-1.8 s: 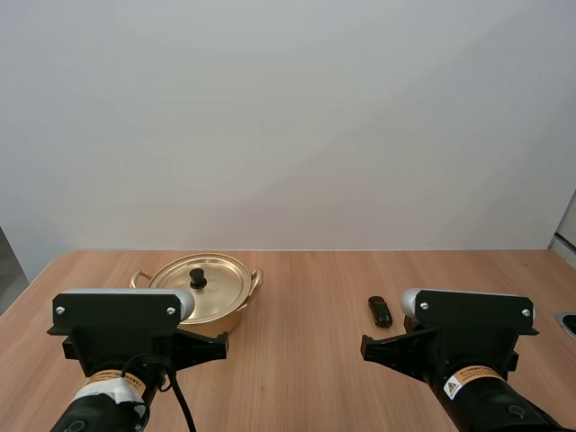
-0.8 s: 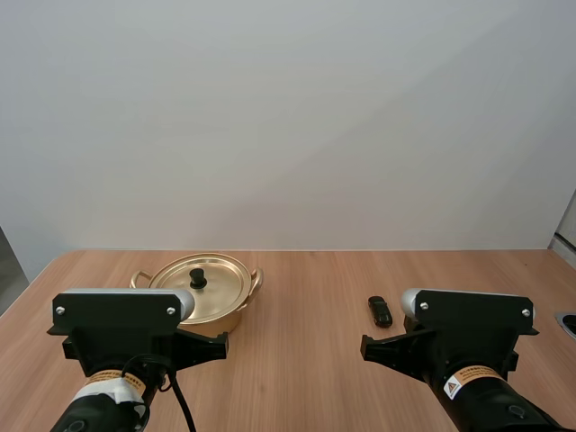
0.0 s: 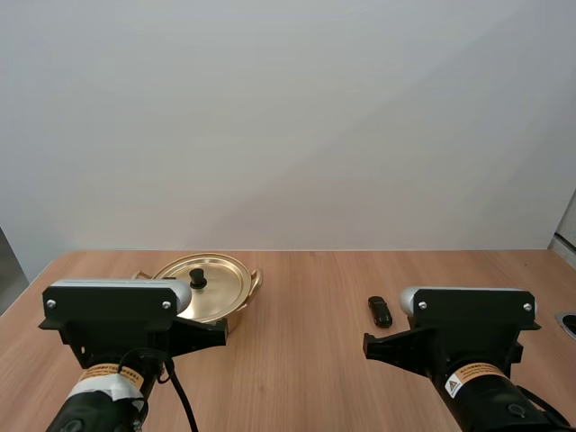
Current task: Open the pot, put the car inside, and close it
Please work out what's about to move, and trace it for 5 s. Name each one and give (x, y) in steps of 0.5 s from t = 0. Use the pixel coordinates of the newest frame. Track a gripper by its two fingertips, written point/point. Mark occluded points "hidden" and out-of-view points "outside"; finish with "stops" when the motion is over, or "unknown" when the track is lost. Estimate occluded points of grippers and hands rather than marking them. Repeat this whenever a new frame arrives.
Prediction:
robot's left gripper: (171, 287)/(171, 287) (140, 198)/(140, 198) (131, 193)/(131, 193) (155, 217)/(155, 217) (188, 218)/(188, 218) (197, 228)/(197, 228) (190, 238)/(191, 239) (177, 234)/(209, 245) (181, 265)/(211, 275) stops
robot's right gripper: (417, 314)/(417, 314) (448, 243)/(448, 243) (478, 211)/(478, 211) (441, 245)/(441, 245) stops

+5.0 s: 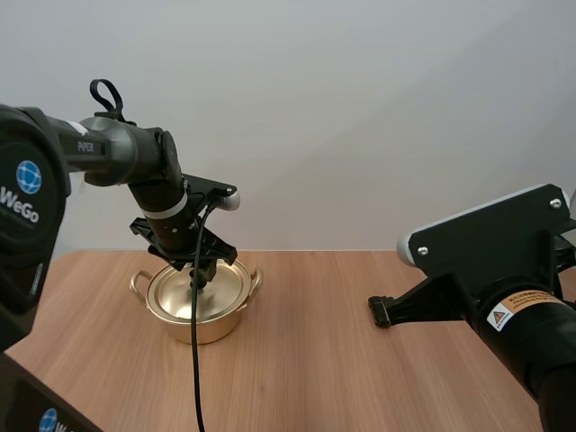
gold pot lid with black knob: (200, 288) (200, 288) (199, 288) (198, 286) (192, 215) (179, 58) hidden hidden hidden hidden hidden
robot's left gripper: (183, 265)/(213, 276) (183, 270)/(212, 280) (185, 273)/(211, 283) (191, 275)/(205, 281) (192, 235)/(206, 240) (155, 20)/(177, 27) outside outside outside outside outside
robot's right gripper: (439, 248)/(439, 248) (439, 249)/(439, 249) (440, 249)/(440, 249) (440, 249)/(440, 249) (440, 249)/(440, 249) (440, 249)/(440, 249) (438, 249)/(438, 249) (429, 222)/(429, 222) (415, 154)/(415, 154) (393, 229)/(393, 229) (393, 264)/(393, 264)

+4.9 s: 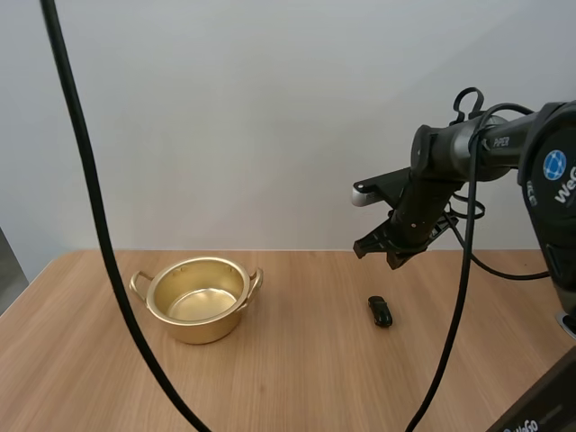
robot's right gripper: (393, 262)/(393, 262) (387, 272)/(388, 271) (376, 277)/(400, 270) (369, 301)/(399, 293) (367, 307)/(395, 300) (366, 311)/(394, 303) (366, 310)/(393, 302) (366, 310)/(392, 302) (366, 310)/(391, 302) (367, 311)/(391, 303) (371, 320)/(387, 314)

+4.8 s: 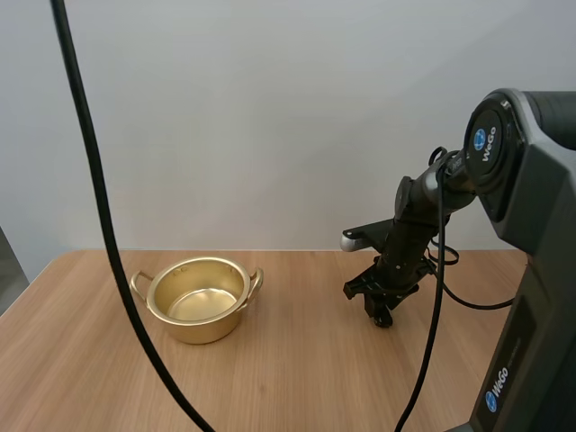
black toy car: (380, 311) (382, 312) (384, 265) (383, 157) (310, 98) (267, 168) (224, 238) (200, 284) (201, 293) (203, 303) (203, 305)
robot's right gripper: (369, 311)/(389, 305) (371, 322)/(387, 316) (374, 269)/(390, 262) (368, 157)/(387, 151) (291, 94)/(310, 87) (225, 168)/(241, 161) (180, 251)/(194, 241) (193, 294)/(205, 283) (197, 300)/(208, 288) (196, 308)/(207, 296) (195, 308)/(206, 296)

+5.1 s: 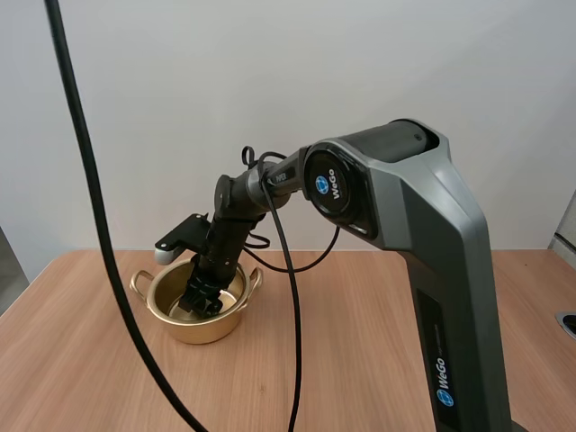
robot's left gripper: outside outside outside outside outside outside outside outside outside (108, 60)/(138, 70) (170, 224)/(188, 232)
robot's right gripper: (195, 308)/(206, 296) (195, 308)/(206, 295) (195, 308)/(206, 295) (194, 309)/(207, 295) (184, 261)/(198, 246) (209, 182)/(216, 176) (314, 116)/(314, 116) (389, 91)/(389, 91) (396, 131)/(396, 131) (391, 148)/(391, 148) (392, 158)/(392, 158)

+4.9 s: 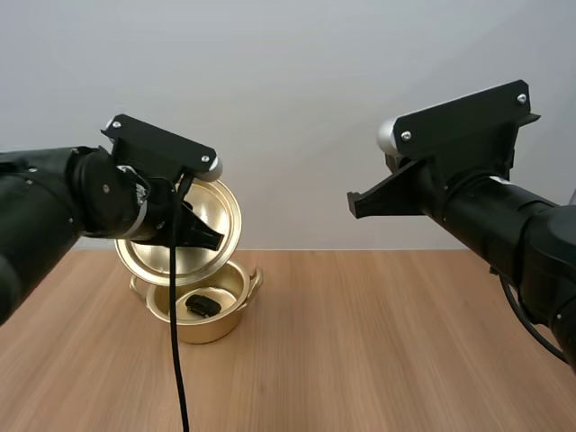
gold pot lid with black knob: (178, 228) (184, 247) (190, 266) (195, 285) stops
robot's left gripper: (148, 168)/(170, 177) (179, 241)/(195, 248) (187, 260)/(201, 267) (189, 271)/(203, 277) (190, 273)/(204, 279) (190, 272)/(204, 279) (189, 277)/(204, 284) (178, 260)/(214, 276) (154, 120)/(200, 140) outside outside
robot's right gripper: (391, 151)/(391, 151) (392, 159)/(392, 159) (393, 160)/(393, 160) (393, 160)/(393, 160) (390, 162)/(390, 162) (390, 162)/(390, 162) (390, 162)/(390, 162) (387, 164)/(387, 164) (391, 179)/(391, 179) stops

